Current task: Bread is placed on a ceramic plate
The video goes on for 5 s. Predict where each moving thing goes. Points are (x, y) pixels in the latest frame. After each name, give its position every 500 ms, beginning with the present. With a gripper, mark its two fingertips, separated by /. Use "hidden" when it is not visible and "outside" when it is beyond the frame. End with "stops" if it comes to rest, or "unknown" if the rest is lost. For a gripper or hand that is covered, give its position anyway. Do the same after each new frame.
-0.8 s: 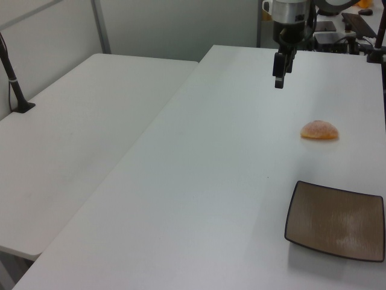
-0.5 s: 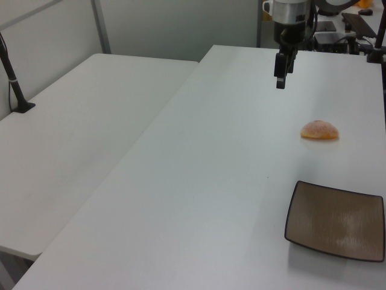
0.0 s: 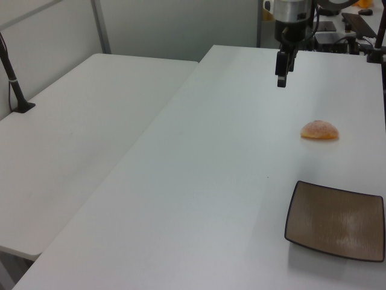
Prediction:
golden bread roll: (320, 130) (320, 130) (320, 130) (320, 130) (320, 130) (315, 125) (301, 119) (297, 139) (313, 175) (327, 212) (330, 217)
gripper: (289, 72)/(281, 86) (303, 71)/(299, 85) (317, 84)/(316, 98) (316, 105)/(316, 119) (317, 119)/(318, 133) (317, 125)/(317, 131) (301, 113)/(300, 118) (294, 132)/(294, 138) (309, 168)/(310, 176) (327, 192)/(333, 210) (326, 190)/(334, 215)

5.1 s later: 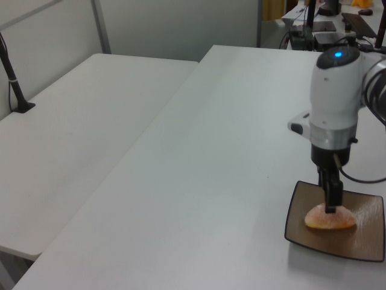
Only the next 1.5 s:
gripper: (323, 187)/(330, 211) (299, 124)/(294, 143) (288, 80)/(279, 93) (289, 71)/(278, 82)

